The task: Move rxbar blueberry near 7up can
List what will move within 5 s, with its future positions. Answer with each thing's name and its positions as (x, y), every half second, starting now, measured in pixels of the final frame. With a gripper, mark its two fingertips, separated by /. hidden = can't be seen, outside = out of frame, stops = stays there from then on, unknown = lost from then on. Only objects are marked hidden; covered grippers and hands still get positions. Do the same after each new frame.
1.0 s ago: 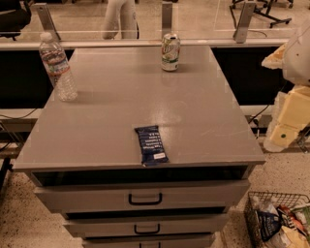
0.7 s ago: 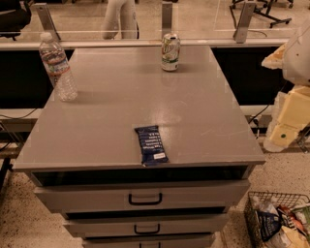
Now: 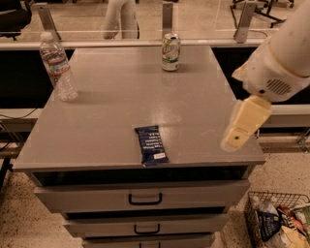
dark blue rxbar blueberry bar: (151, 145) (151, 145) (151, 145) (151, 145) (151, 145) (149, 147) (142, 150) (147, 137) (151, 124) (156, 121) (169, 105)
robot gripper: (228, 148)/(233, 76) (187, 151)/(204, 89) (163, 159)/(184, 101) (146, 168)/(169, 113) (133, 177)/(156, 122) (132, 174)/(152, 131) (135, 161)/(146, 143) (140, 145)/(149, 130) (145, 128)/(152, 117) (150, 124)/(157, 114) (165, 108)/(170, 98)

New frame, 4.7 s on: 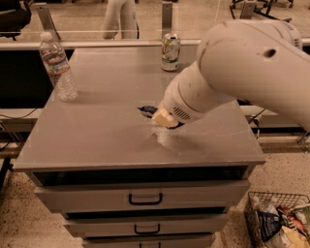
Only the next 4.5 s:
dark blue rxbar blueberry bar: (161, 117) (173, 99) (178, 90) (179, 85) (179, 77) (182, 76) (184, 77) stops
robot gripper: (155, 120)/(162, 110) (170, 102)/(175, 91) (177, 93)/(179, 83) (178, 88)/(179, 78) (178, 81)/(178, 71) (181, 79)/(181, 69) (184, 80)/(184, 65) (185, 84)/(188, 54) (187, 89)/(192, 45) (192, 89)/(200, 37)

